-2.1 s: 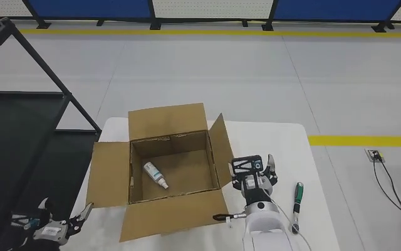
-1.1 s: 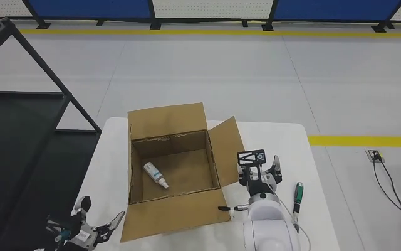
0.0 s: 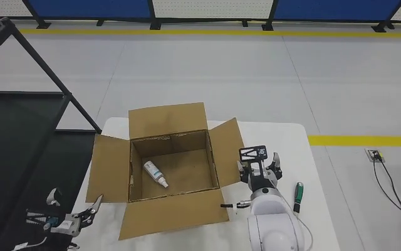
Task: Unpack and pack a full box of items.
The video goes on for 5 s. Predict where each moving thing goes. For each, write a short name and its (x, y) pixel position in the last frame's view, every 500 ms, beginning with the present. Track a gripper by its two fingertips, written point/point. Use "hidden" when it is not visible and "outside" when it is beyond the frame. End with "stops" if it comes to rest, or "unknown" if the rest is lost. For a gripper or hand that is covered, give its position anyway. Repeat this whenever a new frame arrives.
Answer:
green-handled ratchet wrench: (297, 207) (297, 207) (297, 207) (297, 207) (297, 207) (297, 207) (297, 207) (298, 207) (285, 195) (265, 174) (245, 153)
robot's left gripper: (53, 190)/(105, 196) (59, 195)/(106, 202) (59, 190)/(105, 199) stops
robot's right gripper: (234, 163)/(278, 157) (237, 160)/(281, 154) (283, 167)/(330, 173) (288, 168)/(336, 176) (290, 208)/(335, 206) (285, 205)/(322, 207) (290, 206)/(309, 207) (292, 207)/(303, 208) (296, 195)/(299, 195) (280, 179)/(282, 179) (256, 159)/(258, 158)

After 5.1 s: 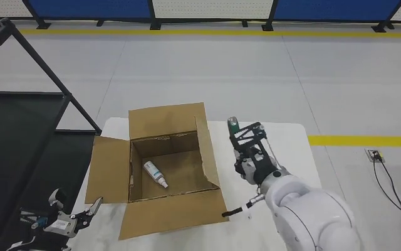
green-handled ratchet wrench: (241, 149) (170, 140) (149, 154) (143, 157) (152, 158) (160, 159) (169, 166) (172, 170) hidden hidden hidden
robot's right gripper: (236, 149)/(239, 148) (170, 140)/(173, 139) (152, 152)/(154, 150) (153, 164)/(154, 162) (156, 163)/(158, 162) (167, 170)/(169, 168) (175, 177)/(177, 175) (175, 181)/(182, 175) (155, 175)/(165, 164) (103, 166)/(136, 133) (103, 167)/(149, 130)

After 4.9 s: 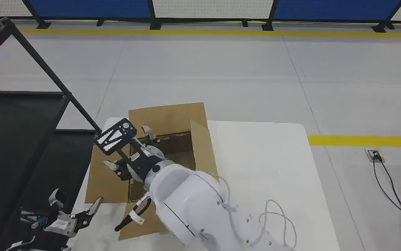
robot's left gripper: (57, 190)/(103, 199) (36, 189)/(81, 195) (32, 188)/(78, 189) (70, 175)/(113, 188) (95, 175)/(135, 191) (106, 174)/(143, 192) (110, 174)/(146, 191) (95, 169)/(136, 184) (77, 199)/(111, 231) (100, 202)/(129, 240) (91, 184)/(128, 216)
robot's right gripper: (104, 168)/(149, 131) (119, 148)/(167, 124) (164, 131)/(204, 130) (157, 147)/(195, 143) (151, 149)/(187, 144) (150, 155)/(185, 150) (150, 161)/(184, 157) (146, 156)/(179, 149) (159, 142)/(186, 139) (176, 116)/(201, 125) (182, 110)/(205, 122)

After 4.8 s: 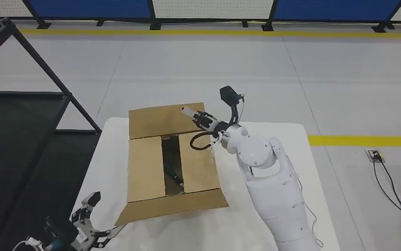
brown cardboard box: (172, 164) (171, 161) (171, 158) (170, 163) (169, 171) stops
robot's left gripper: (94, 190)/(128, 225) (86, 171)/(126, 191) (85, 167)/(126, 177) (84, 168)/(124, 177) (82, 169)/(123, 177) (83, 168)/(124, 175) (88, 169)/(128, 178) (92, 167)/(131, 174) (85, 164)/(125, 168) (92, 162)/(131, 164) (93, 162)/(132, 165)
robot's right gripper: (182, 109)/(205, 121) (192, 99)/(213, 115) (191, 101)/(213, 117) (187, 105)/(206, 119) (184, 108)/(199, 118) (172, 135)/(193, 142) (171, 135)/(191, 146) (177, 136)/(193, 155) (179, 146)/(194, 163) (178, 152)/(194, 165) (208, 148)/(213, 158)

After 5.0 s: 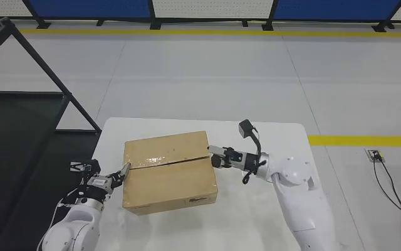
robot's right gripper: (208, 148)/(213, 158) (224, 161)/(226, 169) (224, 161)/(226, 169) (226, 156)/(235, 162) (238, 155)/(262, 151) (241, 157)/(262, 155) (244, 189)/(263, 177) (238, 204)/(258, 170) (234, 203)/(257, 171) (222, 194)/(244, 166) (223, 189)/(245, 164)

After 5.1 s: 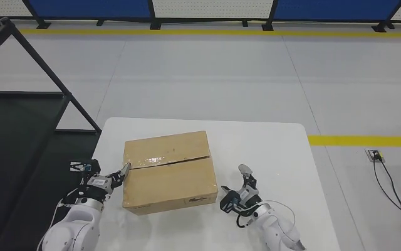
robot's right gripper: (221, 189)/(243, 164) (222, 183)/(241, 160) (226, 180)/(247, 158) (230, 172)/(256, 156) (233, 166)/(263, 154) (237, 174)/(264, 156) (248, 186)/(283, 168) (237, 190)/(266, 168) (225, 185)/(251, 163) (224, 174)/(252, 157) (230, 163)/(262, 152)

